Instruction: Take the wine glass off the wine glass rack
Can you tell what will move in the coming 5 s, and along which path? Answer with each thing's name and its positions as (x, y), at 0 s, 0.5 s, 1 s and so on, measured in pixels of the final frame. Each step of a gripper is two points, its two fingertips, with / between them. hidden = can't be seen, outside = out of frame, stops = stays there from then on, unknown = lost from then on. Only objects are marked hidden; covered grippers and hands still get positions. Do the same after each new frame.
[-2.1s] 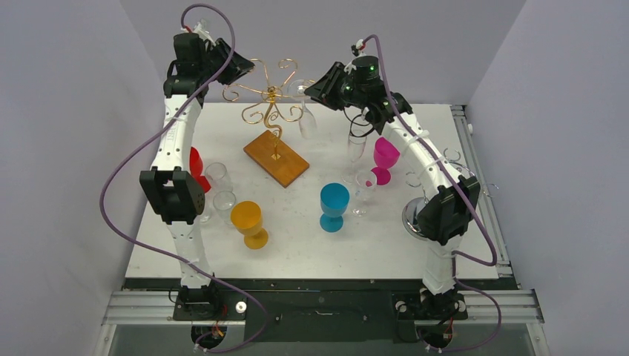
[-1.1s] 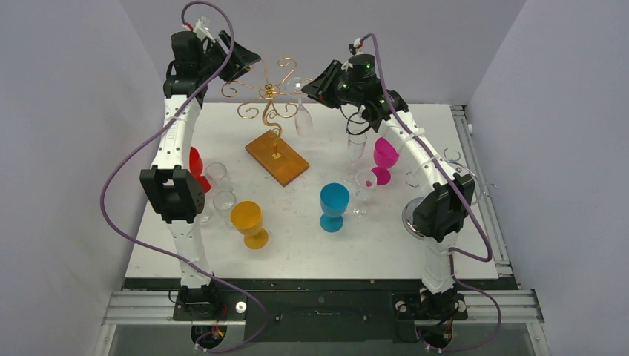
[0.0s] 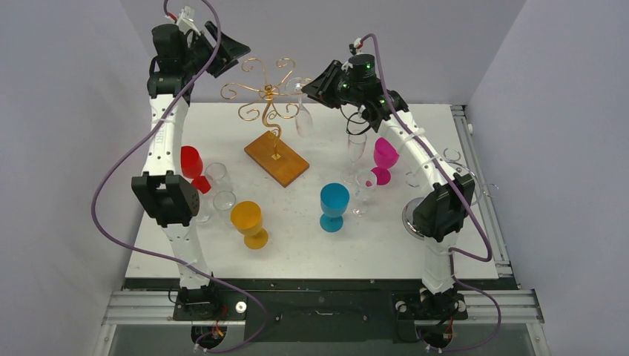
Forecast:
clear wine flute: (301, 112) (301, 112) (300, 110) (299, 109) (299, 107) (299, 106) (299, 105) (297, 105) (294, 103) (293, 101) (290, 98)
robot's left gripper: (238, 58)/(248, 48) (237, 48)/(244, 40) (269, 64)/(274, 58) (282, 87)/(288, 81) (284, 90)/(290, 85) (286, 90)/(291, 86) (289, 87)/(293, 83) (291, 85)/(293, 84) (292, 83)/(292, 83) (292, 81)/(292, 81) (285, 79)/(285, 79)

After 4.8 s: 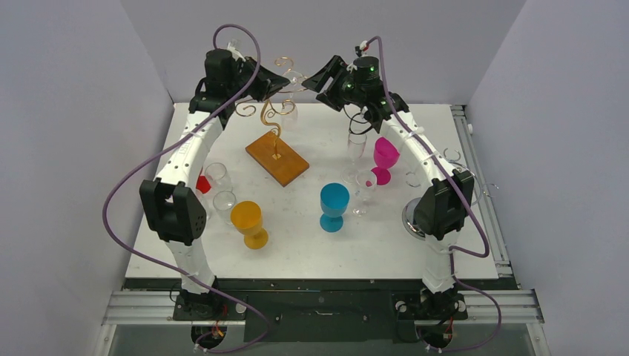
clear wine flute: (291, 99) (289, 94) (290, 84) (302, 79) (314, 76) (335, 82) (343, 82) (348, 80) (351, 79) stops
robot's left gripper: (288, 80)/(288, 80) (284, 77)/(284, 77) (284, 60)/(284, 60) (296, 54)/(296, 54) (309, 49)/(309, 49) (328, 55)/(328, 55) (329, 55)/(329, 55) (330, 53)/(330, 53) (329, 54)/(329, 54) (326, 53)/(326, 53) (323, 51)/(323, 51)
robot's right gripper: (305, 82)/(315, 93) (308, 76)/(319, 88) (313, 75)/(324, 88) (322, 73)/(333, 85) (340, 75)/(352, 88) (360, 93)/(374, 105) (369, 106)/(380, 117) (373, 108)/(378, 118) (373, 101)/(375, 110) (374, 99)/(375, 106) (378, 98)/(375, 100)

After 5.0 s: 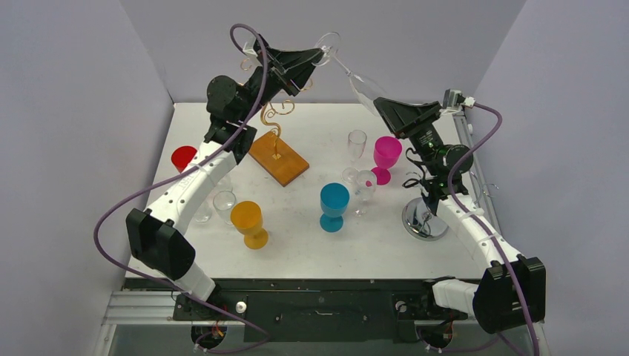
clear wine flute: (353, 76) (354, 75) (356, 76) (359, 79) (362, 85) (360, 110) (340, 147) (318, 172) (304, 190) (300, 195) (299, 198)
robot's left gripper: (322, 50)/(322, 50) (315, 49)/(315, 49) (314, 50)/(310, 46) (324, 62)/(311, 45) (297, 82)/(290, 57) (259, 103)/(271, 86) (244, 114)/(264, 103) (240, 117)/(262, 108) (231, 118)/(254, 109) (227, 121)/(251, 112) (224, 120)/(249, 111)
robot's right gripper: (378, 98)/(376, 100) (382, 98)/(380, 97) (388, 98)/(387, 97) (392, 99)/(392, 99) (393, 95)/(393, 95) (389, 107)/(390, 107) (347, 147)/(347, 147) (310, 170)/(310, 170) (297, 185)/(298, 185) (295, 190)/(295, 190) (291, 193)/(293, 192)

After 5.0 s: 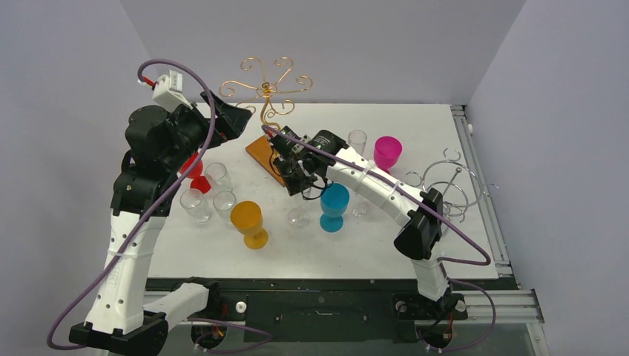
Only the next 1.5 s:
robot's left gripper: (224, 120)/(249, 111) (224, 120)/(249, 111) (225, 120)/(250, 111) (240, 120)/(265, 113)
robot's right gripper: (291, 193)/(293, 192) (287, 191)/(295, 188) (285, 188)/(296, 183) (310, 148)/(332, 145)

